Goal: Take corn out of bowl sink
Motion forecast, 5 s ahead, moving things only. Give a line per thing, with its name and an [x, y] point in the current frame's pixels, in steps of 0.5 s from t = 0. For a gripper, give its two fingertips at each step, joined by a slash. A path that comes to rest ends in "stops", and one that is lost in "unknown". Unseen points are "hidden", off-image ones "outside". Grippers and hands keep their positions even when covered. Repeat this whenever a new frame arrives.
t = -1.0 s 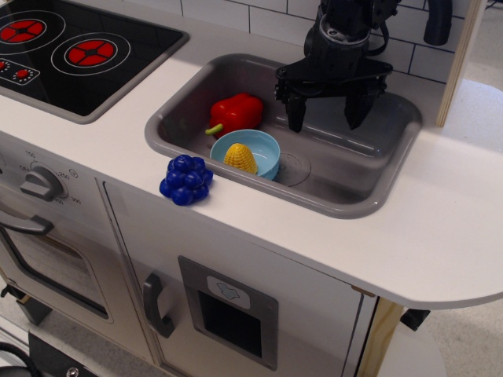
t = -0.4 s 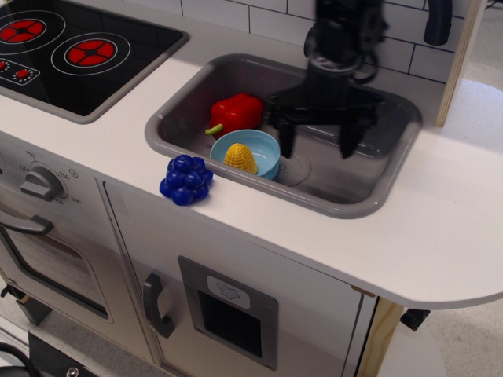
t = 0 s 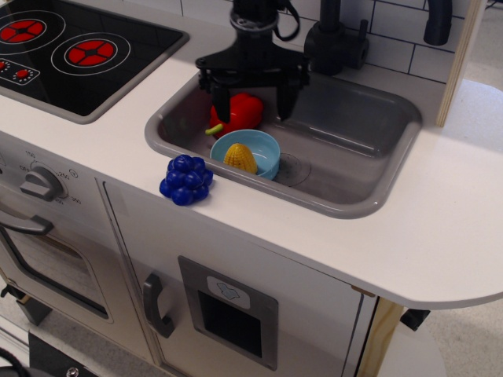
yellow toy corn: [240, 162] [240, 162] [240, 162] [240, 162] [240, 162] [245, 146] [271, 102] [325, 158] [336, 189] [332, 192] [328, 194]
black robot gripper: [224, 122]/[284, 119] [211, 133]/[271, 132] [200, 138]/[259, 139] [207, 155]/[261, 157] [223, 161]/[254, 161] [230, 143]/[261, 142] [255, 98]/[288, 93] [313, 152]/[344, 150] [325, 188]/[356, 185] [318, 168]/[363, 163] [310, 148]/[370, 141]

